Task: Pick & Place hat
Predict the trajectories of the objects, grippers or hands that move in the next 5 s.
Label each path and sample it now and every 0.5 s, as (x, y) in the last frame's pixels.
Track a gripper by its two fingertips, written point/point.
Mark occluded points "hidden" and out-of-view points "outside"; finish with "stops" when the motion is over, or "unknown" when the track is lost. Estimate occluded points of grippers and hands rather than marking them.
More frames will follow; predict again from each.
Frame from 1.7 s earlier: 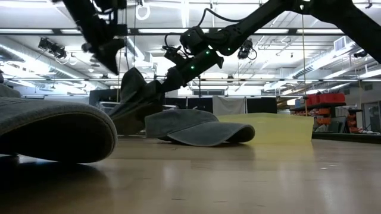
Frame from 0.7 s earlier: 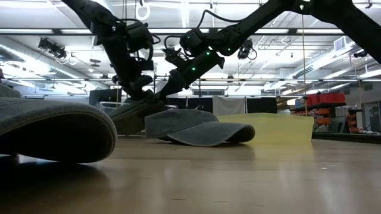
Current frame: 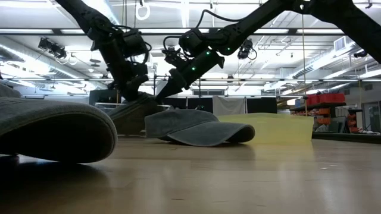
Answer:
dark olive cap: (134, 114) (134, 115) (133, 115) (130, 116) (127, 115) (126, 113) stops
blue-grey visor: (199, 128) (199, 128) (199, 128) (199, 128) (199, 128) (199, 128) (200, 128) (203, 128) (204, 128) (210, 128) (223, 82)
clear plastic bin: (132, 119) (131, 119) (131, 120) (125, 120) stops
robot's left gripper: (135, 110)/(135, 110) (135, 117)/(135, 117) (134, 117)/(134, 117) (129, 129)/(130, 129) (132, 100)/(132, 100) (135, 65)/(135, 64) (131, 66)/(133, 65) (131, 66)/(133, 66) (130, 67)/(132, 67) (125, 69)/(127, 69) (122, 71)/(124, 71)
robot's right gripper: (158, 97)/(158, 97) (159, 98)/(159, 98) (159, 98)/(159, 98) (160, 100)/(160, 100) (165, 91)/(165, 91) (186, 74)/(186, 74) (181, 107)/(178, 104) (200, 116)/(196, 114) (200, 116)/(194, 115) (204, 123)/(204, 123) (209, 68)/(209, 68)

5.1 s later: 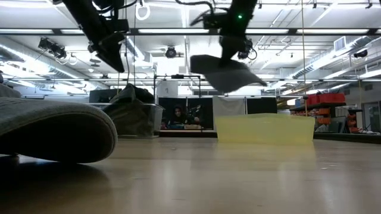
blue-grey visor: (226, 73) (260, 93) (255, 121) stops
grey brimmed hat: (48, 125) (48, 125) (48, 125) (48, 125) (48, 125) (48, 125) (49, 125) (52, 126) (54, 127) (66, 121) (92, 104)
yellow plastic bin: (265, 128) (265, 128) (257, 128) stops
robot's left gripper: (121, 71)/(123, 71) (121, 71)/(123, 71) (115, 81)/(116, 82) (114, 89)/(116, 89) (125, 67)/(122, 62) (101, 56)/(95, 49) (58, 78)/(45, 67) (36, 90)/outside (20, 138)/outside (78, 108)/(76, 108) (163, 68)/(163, 68)
robot's right gripper: (221, 67)/(221, 67) (245, 86)/(246, 85) (240, 112)/(240, 111) (242, 105)/(246, 103) (228, 90)/(229, 91) (183, 62)/(181, 63) (209, 75)/(205, 77) (211, 85)/(203, 87) (200, 78)/(189, 79) (184, 57)/(172, 57) (170, 37)/(154, 30)

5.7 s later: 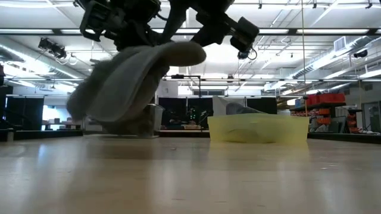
grey brimmed hat: (129, 81) (123, 72) (127, 79) (132, 77) (138, 68) (153, 76) (181, 81) (225, 75) (249, 82) (257, 100) (259, 108)
robot's left gripper: (159, 58)/(158, 58) (150, 58)/(149, 58) (152, 53)/(151, 53) (157, 43)/(157, 43) (161, 52)/(161, 52) (167, 60)/(166, 59) (181, 64)/(178, 60) (189, 22)/(188, 18) (188, 16)/(187, 12) (186, 25)/(185, 21) (185, 30)/(183, 26)
robot's right gripper: (181, 57)/(164, 45) (197, 69)/(180, 60) (191, 63)/(175, 54) (190, 56)/(174, 46) (165, 39)/(153, 26) (158, 36)/(157, 35) (178, 49)/(177, 49) (225, 38)/(225, 38) (242, 55)/(242, 55) (253, 79)/(253, 78) (255, 92)/(255, 90)

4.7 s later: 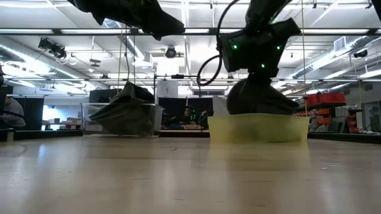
grey brimmed hat: (261, 107) (257, 109) (253, 110) (254, 115) (254, 117) (254, 117) (254, 117) (254, 117) (254, 118) stops
robot's left gripper: (185, 30)/(183, 26) (185, 30)/(183, 27) (184, 32)/(182, 28) (181, 39)/(179, 35) (180, 42)/(177, 38) (180, 41)/(178, 38) (159, 10)/(157, 4) (130, 4)/outside (132, 3)/outside (132, 4)/outside outside
robot's right gripper: (257, 87)/(258, 86) (251, 90)/(252, 89) (245, 90)/(246, 89) (246, 99)/(247, 96) (246, 108)/(248, 101) (244, 86)/(247, 82) (271, 49)/(274, 46) (268, 52)/(272, 54) (257, 95)/(258, 96) (262, 123)/(262, 123) (256, 48)/(256, 48)

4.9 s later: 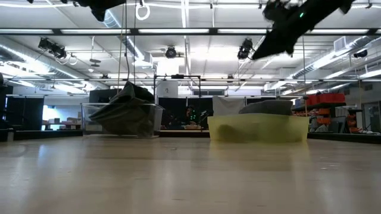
robot's left gripper: (128, 1)/outside (101, 4)/outside (102, 34)/(97, 29) (103, 50)/(98, 46) (103, 56)/(98, 51) stops
robot's right gripper: (250, 64)/(250, 64) (280, 28)/(280, 28) (292, 50)/(292, 50) (289, 61)/(289, 61) (289, 67)/(289, 67) stops

